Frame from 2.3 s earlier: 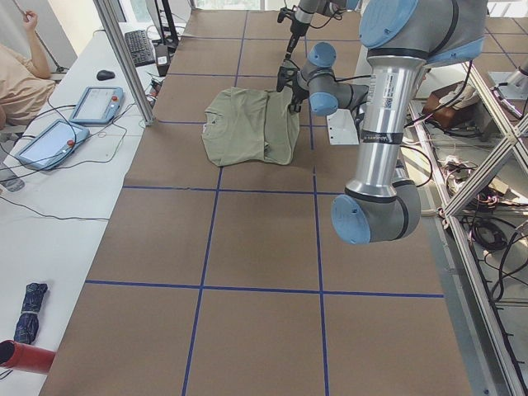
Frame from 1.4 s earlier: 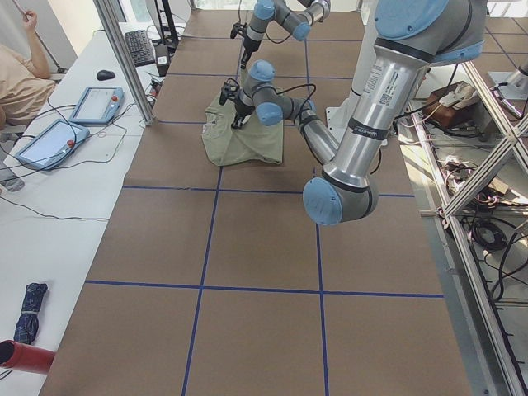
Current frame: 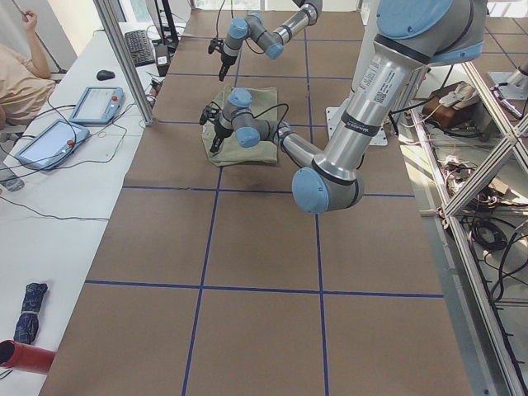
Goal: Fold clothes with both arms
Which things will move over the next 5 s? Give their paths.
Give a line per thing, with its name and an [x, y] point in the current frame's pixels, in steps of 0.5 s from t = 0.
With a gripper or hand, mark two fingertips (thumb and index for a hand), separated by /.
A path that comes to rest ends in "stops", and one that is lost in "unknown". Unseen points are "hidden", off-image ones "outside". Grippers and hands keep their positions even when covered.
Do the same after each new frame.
olive green shirt: [241, 126] [241, 126] [241, 126] [241, 126] [240, 127] [240, 129] [239, 130] [231, 136] [221, 141] [211, 146] [210, 147]
robot's left gripper: [212, 152]/[216, 144] [225, 153]/[231, 137] [253, 162]/[256, 147] [265, 164]/[267, 150] [268, 162]/[270, 153] [270, 160]/[270, 160] [254, 165]/[254, 165] [198, 169]/[198, 169] [161, 170]/[161, 170] [158, 164]/[166, 157] [164, 162]/[177, 149]
robot's right gripper: [222, 81]/[224, 77] [222, 81]/[226, 71] [223, 81]/[227, 70] [223, 81]/[227, 71] [223, 81]/[227, 71] [223, 81]/[227, 71] [223, 82]/[227, 71] [223, 82]/[227, 72] [223, 83]/[227, 72] [221, 89]/[226, 80] [226, 109]/[233, 102]

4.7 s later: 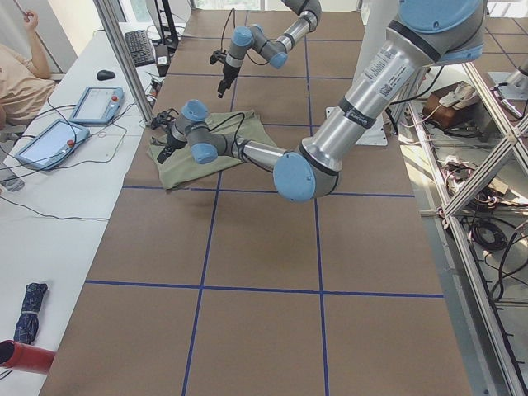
olive green shirt: [210, 147] [210, 147] [210, 147] [210, 147] [215, 144] [230, 136] [245, 129] [249, 128] [253, 127] stops
robot's left gripper: [161, 162]/[172, 152] [165, 163]/[178, 149] [169, 165]/[181, 151] [170, 165]/[182, 152] [170, 167]/[183, 153] [172, 166]/[184, 153] [173, 166]/[185, 152] [173, 164]/[186, 150] [175, 162]/[188, 148] [178, 163]/[190, 149] [180, 163]/[192, 148]
robot's right gripper: [221, 98]/[228, 89] [230, 112]/[236, 105] [236, 115]/[241, 109] [238, 116]/[243, 111] [240, 115]/[241, 114] [252, 105]/[253, 105] [284, 98]/[284, 98] [294, 100]/[294, 100] [294, 104]/[295, 96] [297, 109]/[292, 96] [300, 110]/[295, 100]

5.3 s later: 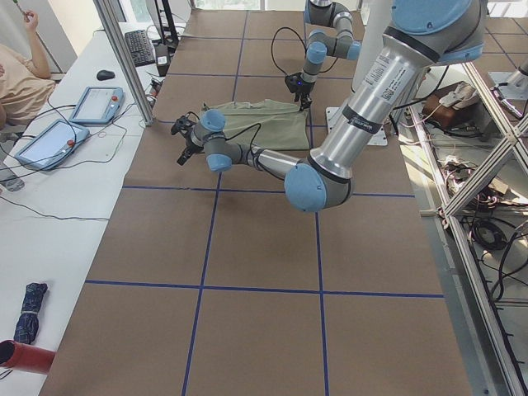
robot's left gripper: [181, 162]/[192, 148] [181, 163]/[193, 148] [181, 163]/[193, 148] [181, 163]/[193, 148] [182, 162]/[193, 148] [182, 162]/[194, 148] [184, 162]/[196, 148] [185, 161]/[197, 147] [190, 160]/[201, 145] stops
robot's right gripper: [301, 111]/[296, 103] [301, 111]/[297, 105] [300, 110]/[299, 108] [301, 109]/[301, 109] [300, 101]/[300, 101] [306, 100]/[306, 99] [298, 102]/[297, 93] [275, 105]/[274, 93] [265, 109]/[263, 97] [268, 111]/[266, 99] [266, 106]/[263, 94]

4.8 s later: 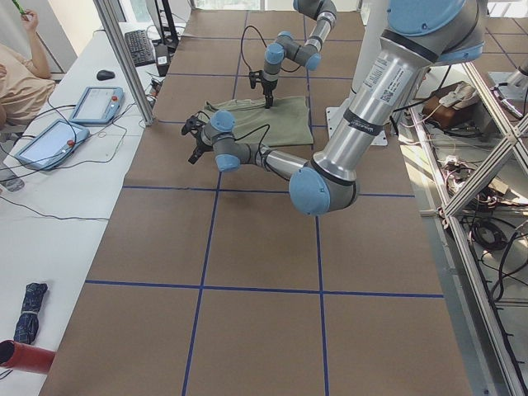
reacher stick with green handle: [36, 34] [36, 32] [35, 28] [32, 25] [29, 25] [27, 25] [24, 29] [21, 33] [21, 38] stops
person's hand: [26, 17]/[27, 12] [27, 16]/[28, 10] [25, 16]/[26, 10] [23, 18]/[24, 12] [24, 21]/[24, 15] [25, 24]/[24, 19] [26, 30]/[26, 25] [28, 36]/[28, 31] [30, 37]/[31, 31] stops
robot's left gripper: [192, 161]/[203, 146] [193, 162]/[203, 147] [193, 162]/[204, 147] [193, 161]/[204, 147] [204, 152]/[212, 135] [248, 150]/[252, 131] [288, 152]/[287, 132] [305, 145]/[300, 129] [313, 142]/[307, 127] stops
robot's right gripper: [268, 109]/[265, 96] [262, 103]/[260, 90] [258, 98]/[256, 85] [251, 91]/[249, 78] [248, 93]/[248, 83] [265, 90]/[268, 85] [276, 86]/[280, 83] stops

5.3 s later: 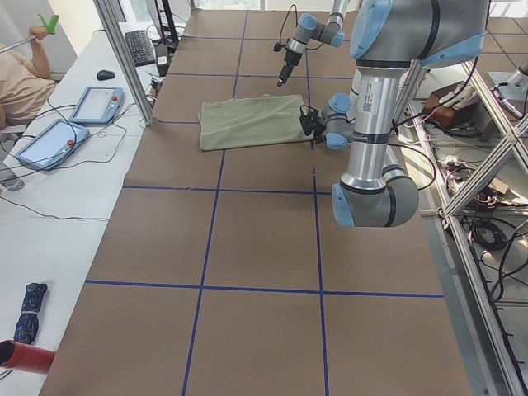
olive green shirt: [254, 122] [254, 122] [254, 122] [254, 122] [254, 122] [254, 122] [254, 122] [253, 122] [252, 122] [254, 122] [266, 119]
robot's left gripper: [312, 141]/[307, 127] [311, 140]/[307, 129] [311, 140]/[307, 130] [309, 135]/[309, 135] [308, 135]/[308, 134] [309, 135]/[308, 134] [308, 134]/[308, 134] [309, 134]/[308, 133] [309, 134]/[308, 133] [309, 127]/[308, 126] [316, 100]/[315, 99]
robot's right gripper: [279, 88]/[283, 85] [279, 88]/[283, 85] [279, 88]/[283, 85] [281, 90]/[285, 87] [288, 97]/[294, 94] [295, 105]/[302, 101] [295, 107]/[302, 102] [294, 107]/[300, 103] [294, 108]/[298, 106] [296, 106]/[296, 106] [304, 85]/[304, 85]

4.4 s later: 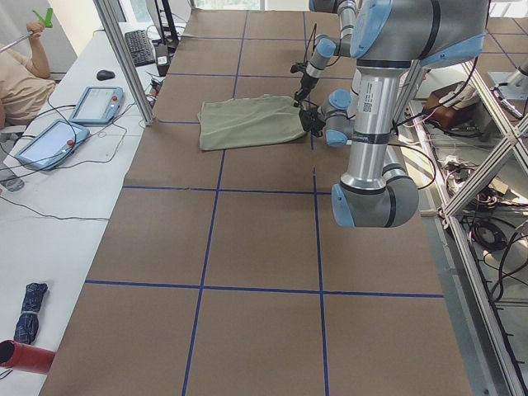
olive green shirt: [252, 122] [263, 120] [270, 119] [267, 122] [263, 125] [262, 127] stops
reacher stick with green handle: [20, 39] [22, 37] [25, 35] [30, 30] [35, 26] [45, 25] [52, 25] [55, 28] [59, 30] [58, 32] [54, 33]
person's hand: [30, 31]/[31, 25] [32, 31]/[34, 25] [35, 31]/[36, 26] [38, 31]/[40, 26] [41, 31]/[43, 26] [46, 33]/[50, 29] [51, 36]/[56, 32] [55, 40]/[60, 36] [59, 43]/[65, 39] [61, 46]/[66, 42] [60, 47]/[65, 44]
robot's left gripper: [308, 131]/[308, 130] [314, 106]/[313, 105] [319, 90]/[319, 89] [287, 101]/[287, 100] [247, 122]/[247, 121] [237, 138]/[237, 137] [235, 141]/[237, 130] [233, 140]/[238, 125] stops
robot's right gripper: [296, 107]/[296, 107] [301, 91]/[301, 91] [310, 72]/[310, 72] [284, 85]/[285, 85] [254, 100]/[254, 99] [241, 109]/[242, 109] [236, 110]/[241, 104] [246, 117]/[253, 108] [246, 119]/[251, 107] [227, 106]/[232, 93] [216, 100]/[221, 87]

